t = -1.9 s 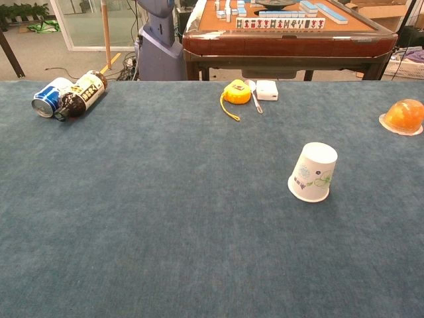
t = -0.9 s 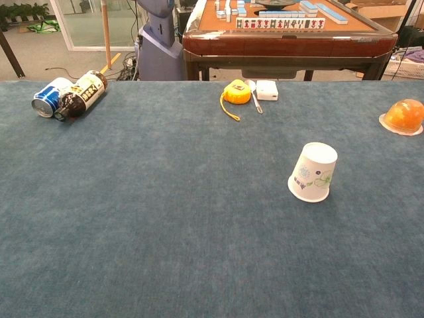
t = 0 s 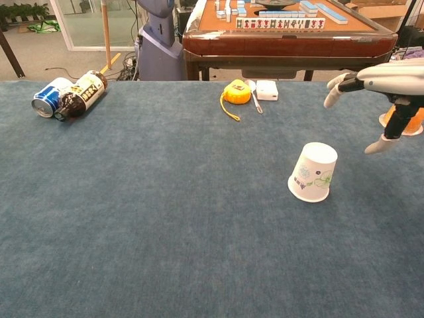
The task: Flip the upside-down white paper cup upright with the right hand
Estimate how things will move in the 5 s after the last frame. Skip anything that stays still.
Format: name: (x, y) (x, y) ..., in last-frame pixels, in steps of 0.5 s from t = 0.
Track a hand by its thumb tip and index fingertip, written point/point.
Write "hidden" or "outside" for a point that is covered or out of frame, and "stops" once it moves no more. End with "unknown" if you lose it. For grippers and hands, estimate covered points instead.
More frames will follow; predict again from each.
white paper cup: (313, 172) (313, 172) (313, 172) (316, 173) (323, 164) (351, 146) (360, 152) (356, 155) (359, 160) (380, 164) (384, 163)
right robot hand: (366, 152)/(327, 106) (341, 173)/(297, 130) (322, 186)/(288, 151) (325, 184)/(300, 155) (332, 174)/(315, 148) (358, 156)/(349, 127) (366, 161)/(361, 133) (361, 166)/(357, 138) (368, 171)/(360, 138) (390, 169)/(377, 125) (403, 160)/(394, 113)

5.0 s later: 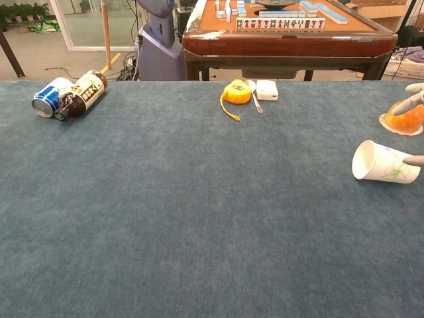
white paper cup: (384, 163) (384, 164) (384, 164) (384, 164) (385, 164) (384, 162) (376, 147) (383, 157) (385, 164) (388, 165) (399, 167)
right robot hand: (403, 160)/(394, 113) (415, 164)/(406, 122) (390, 173)/(385, 135) (380, 179)/(373, 144) (370, 183)/(368, 147) (365, 172)/(367, 144) (362, 159)/(362, 130) (369, 168)/(375, 136) (371, 174)/(381, 141) (373, 175)/(382, 139) (386, 174)/(393, 130)

